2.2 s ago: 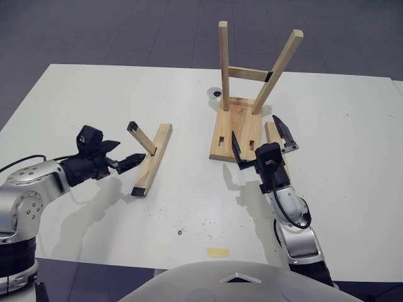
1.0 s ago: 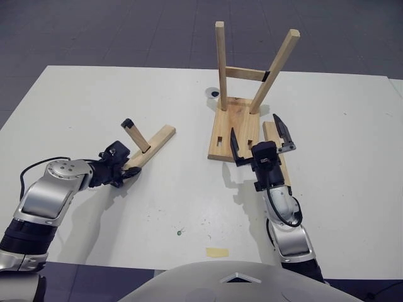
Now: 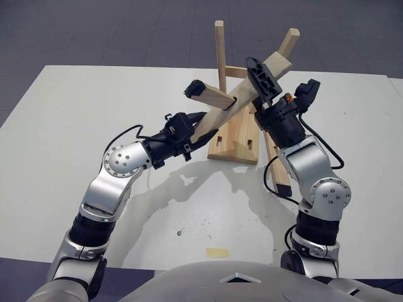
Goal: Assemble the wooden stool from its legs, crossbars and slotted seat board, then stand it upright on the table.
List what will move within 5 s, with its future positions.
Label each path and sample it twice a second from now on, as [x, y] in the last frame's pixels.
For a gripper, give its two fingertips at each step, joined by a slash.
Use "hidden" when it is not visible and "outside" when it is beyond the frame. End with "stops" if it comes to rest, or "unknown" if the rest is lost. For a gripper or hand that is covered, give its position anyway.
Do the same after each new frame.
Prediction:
wooden leg with crossbar: [235, 101] [239, 103] [243, 107] [264, 102] [289, 112] [304, 112] [305, 109] [298, 111] [290, 113] [281, 115] [278, 116]
left gripper: [207, 113]/[219, 130] [211, 115]/[222, 132] [214, 118]/[225, 135] [206, 108]/[220, 129] [181, 95]/[208, 119] [173, 93]/[205, 118] [177, 97]/[207, 122] [179, 98]/[209, 123] [181, 100]/[210, 125] [182, 101]/[211, 127] [184, 102]/[212, 128]
right gripper: [249, 58]/[264, 70] [255, 69]/[267, 78] [257, 80]/[266, 85] [282, 77]/[290, 82] [307, 92]/[313, 97] [324, 92]/[329, 98] [326, 86]/[332, 92] [313, 88]/[321, 93] [300, 90]/[310, 95] [287, 94]/[300, 98] [284, 73]/[303, 79]

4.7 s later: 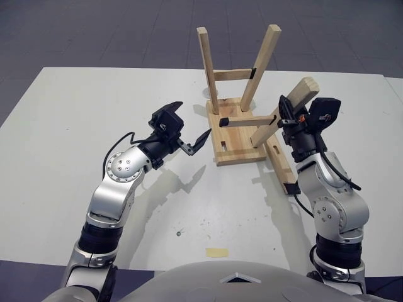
wooden leg with crossbar: [277, 116] [278, 116] [279, 116] [269, 119] stops
slotted wooden leg: [280, 157] [281, 157] [282, 157] [281, 157] [281, 157] [281, 157] [281, 156] [303, 125] [359, 11] [256, 20] [220, 40]
left gripper: [183, 102]/[212, 128] [184, 102]/[213, 128] [185, 103]/[214, 128] [188, 103]/[217, 129] [160, 98]/[193, 115] [161, 106]/[194, 124] [161, 107]/[194, 123] [156, 82]/[192, 95] [149, 0]/[194, 0] [153, 0]/[203, 0] [164, 0]/[200, 0]
right gripper: [281, 95]/[295, 99] [286, 58]/[309, 66] [291, 20]/[322, 32] [302, 13]/[328, 34] [360, 63]/[387, 82] [270, 158]/[301, 153] [274, 171]/[299, 165] [297, 141]/[318, 136] [344, 34]/[379, 26] [256, 59]/[285, 40] [226, 78]/[251, 56]

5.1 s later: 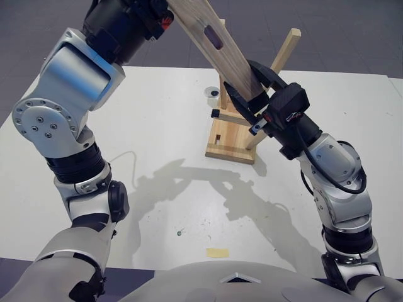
wooden seat board with two legs: [242, 104] [242, 104] [242, 104] [240, 105] [234, 106] stops
wooden leg with crossbar: [270, 119] [270, 119] [270, 119] [261, 120] [239, 122] [239, 122] [238, 122] [237, 122] stops
slotted wooden leg: [216, 44] [206, 35] [169, 37] [143, 66] [149, 81] [157, 85] [169, 89] [179, 92] [182, 93] [182, 96] [184, 97]
left gripper: [167, 0]/[198, 0] [156, 0]/[181, 0] [120, 6]/[147, 5] [112, 23]/[137, 20] [124, 43]/[147, 41] [135, 48]/[157, 46] [152, 52]/[172, 52] [166, 54]/[185, 56] [174, 56]/[191, 59] [177, 61]/[193, 66] [179, 62]/[196, 66]
right gripper: [224, 82]/[247, 60] [227, 75]/[254, 53] [277, 48]/[315, 38] [324, 35]/[369, 37] [276, 61]/[313, 50] [248, 91]/[269, 68] [235, 107]/[251, 88] [236, 106]/[248, 93] [235, 108]/[248, 93] stops

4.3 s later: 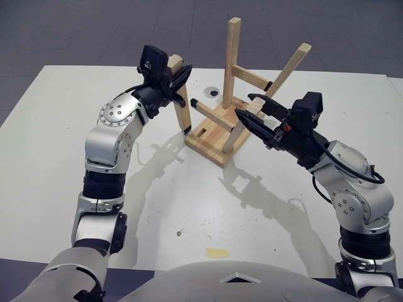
wooden leg with crossbar: [236, 123] [236, 124] [235, 125] [235, 126] [235, 126] [235, 126] [234, 126] [234, 126] [234, 126] [244, 122] [246, 121]
slotted wooden leg: [181, 96] [183, 97] [185, 97] [187, 98] [187, 95] [188, 93] [187, 96] [186, 99] [185, 104] [190, 104] [191, 104]
left gripper: [176, 61]/[192, 65] [178, 61]/[195, 66] [181, 62]/[198, 66] [183, 62]/[200, 66] [183, 59]/[200, 62] [182, 57]/[200, 60] [180, 59]/[198, 62] [178, 62]/[195, 65] [175, 69]/[192, 72] [178, 70]/[206, 84] [194, 28]/[227, 41]
right gripper: [235, 109]/[247, 94] [234, 110]/[247, 95] [233, 111]/[246, 96] [232, 111]/[246, 98] [232, 111]/[245, 98] [231, 111]/[245, 98] [231, 111]/[244, 98] [230, 111]/[244, 98] [231, 108]/[245, 95] [241, 72]/[264, 60] [267, 25]/[302, 20]

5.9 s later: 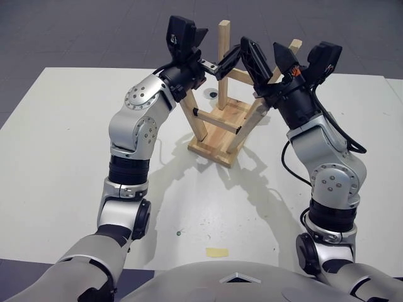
wooden seat board with two legs: [234, 108] [230, 113] [226, 120] [224, 125] [225, 124] [223, 125] [215, 132] [229, 138] [231, 139] [228, 136] [231, 134]
wooden leg with crossbar: [243, 124] [216, 127] [184, 128] [166, 125] [167, 123] [166, 126] [157, 142] [174, 145] [173, 144] [165, 132] [171, 105]
slotted wooden leg: [190, 106] [179, 98] [171, 90] [173, 85] [174, 84] [171, 86] [152, 98] [171, 101] [175, 100] [173, 97] [179, 104]
left gripper: [208, 29]/[242, 45] [139, 31]/[176, 36] [81, 38]/[122, 36] [117, 99]/[144, 115] [157, 130]/[171, 154] [172, 135]/[182, 149] [166, 152]/[175, 162] [181, 156]/[189, 167] [181, 155]/[189, 170] [180, 153]/[186, 164] [184, 141]/[190, 149]
right gripper: [243, 37]/[274, 43] [223, 80]/[252, 77] [210, 133]/[232, 120] [239, 164]/[252, 146] [244, 156]/[256, 141] [236, 159]/[242, 149] [242, 166]/[245, 163] [255, 161]/[259, 155] [246, 162]/[253, 153] [242, 158]/[250, 151] [251, 138]/[258, 136]

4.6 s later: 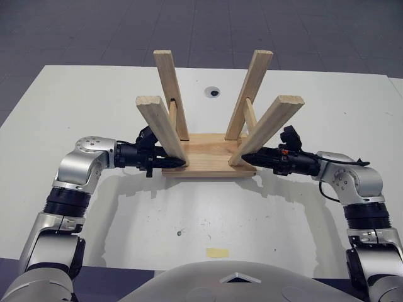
wooden seat board with two legs: [227, 136] [232, 134] [220, 136] [220, 137] [238, 146] [242, 151] [243, 151] [245, 153] [242, 129] [250, 83] [258, 64]
wooden leg with crossbar: [164, 129] [173, 99] [191, 87] [191, 88] [200, 100] [201, 106] [200, 107] [199, 110] [196, 91] [207, 63] [217, 56]
slotted wooden leg: [173, 96] [181, 106] [196, 121] [196, 121] [203, 133] [202, 138] [201, 140] [199, 143] [196, 122] [200, 102] [206, 97]
left gripper: [180, 152]/[186, 163] [185, 138]/[191, 146] [170, 87]/[173, 89] [123, 98]/[150, 110] [152, 122]/[171, 145] [153, 133]/[168, 160] [166, 143]/[174, 168] [182, 161]/[185, 174] [178, 142]/[182, 152] [180, 85]/[186, 88] [160, 53]/[173, 48]
right gripper: [241, 157]/[249, 150] [253, 133]/[260, 133] [258, 107]/[263, 107] [266, 150]/[277, 143] [272, 184]/[284, 167] [279, 194]/[289, 169] [272, 193]/[283, 170] [263, 187]/[273, 175] [271, 155]/[280, 148] [297, 84]/[305, 85] [309, 52]/[325, 55]

